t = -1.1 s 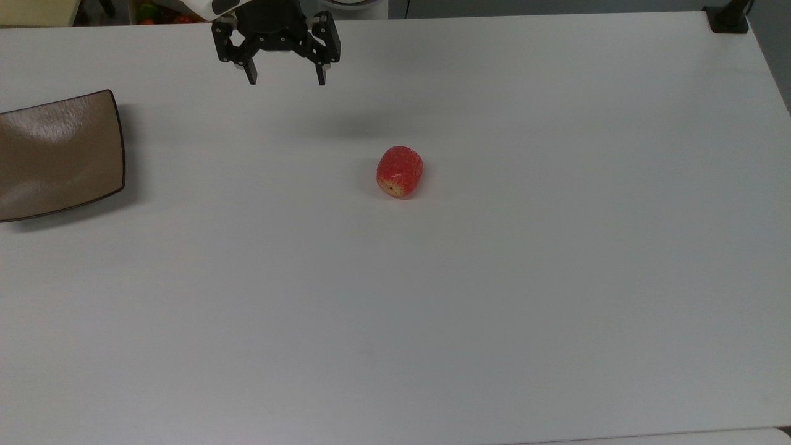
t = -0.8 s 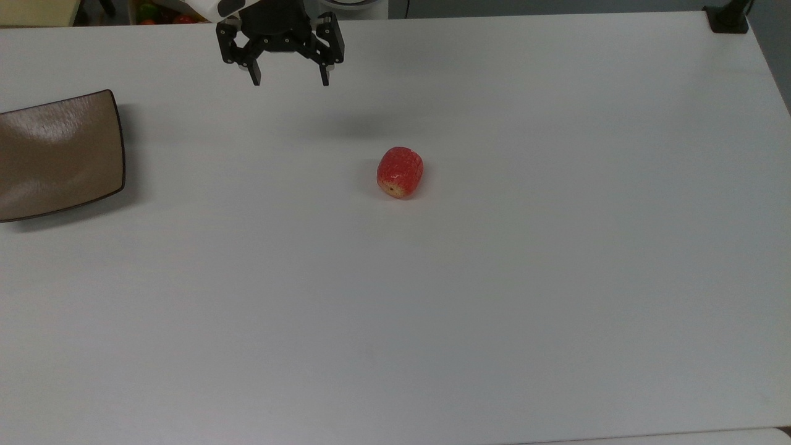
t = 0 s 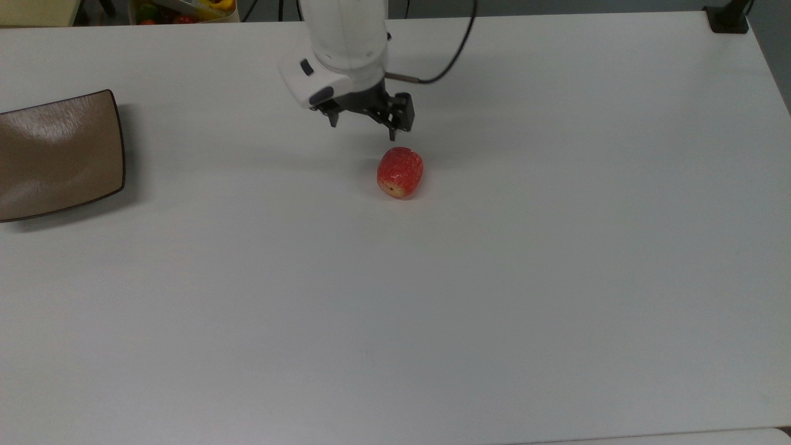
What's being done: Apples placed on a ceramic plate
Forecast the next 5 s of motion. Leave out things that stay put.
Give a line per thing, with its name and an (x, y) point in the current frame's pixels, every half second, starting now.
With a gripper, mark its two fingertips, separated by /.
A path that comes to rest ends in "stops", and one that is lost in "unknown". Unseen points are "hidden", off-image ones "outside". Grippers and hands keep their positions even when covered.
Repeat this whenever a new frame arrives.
red apple: (399, 172) (398, 170) (398, 169) (395, 171) (333, 175) (213, 162) (130, 148) (101, 145) (82, 163) (44, 152) (57, 151)
black two-finger gripper: (334, 126)/(392, 140) (364, 156)/(414, 177) (377, 162)/(417, 181) (377, 163)/(412, 182) (316, 167)/(350, 187) (198, 151)/(229, 177) (116, 134)/(146, 163) (86, 130)/(117, 159) (75, 132)/(116, 171) (70, 129)/(113, 170) (87, 106)/(135, 142)

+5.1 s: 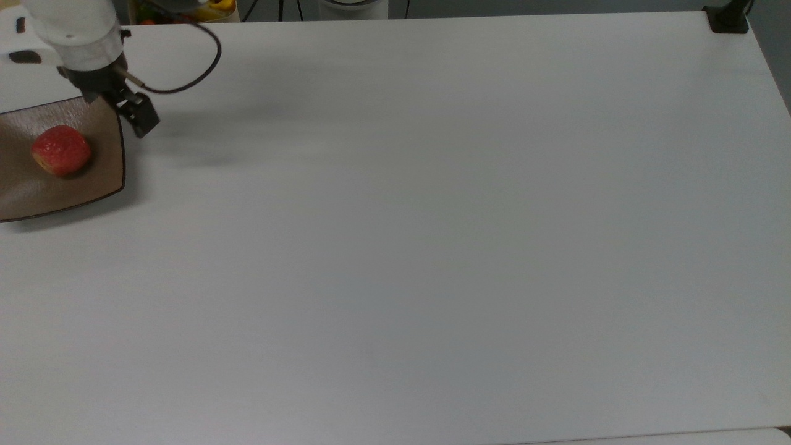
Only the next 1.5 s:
black two-finger gripper: (90, 103)/(138, 137) (141, 76)/(200, 101) (236, 69)/(302, 83) (301, 74)/(369, 81)

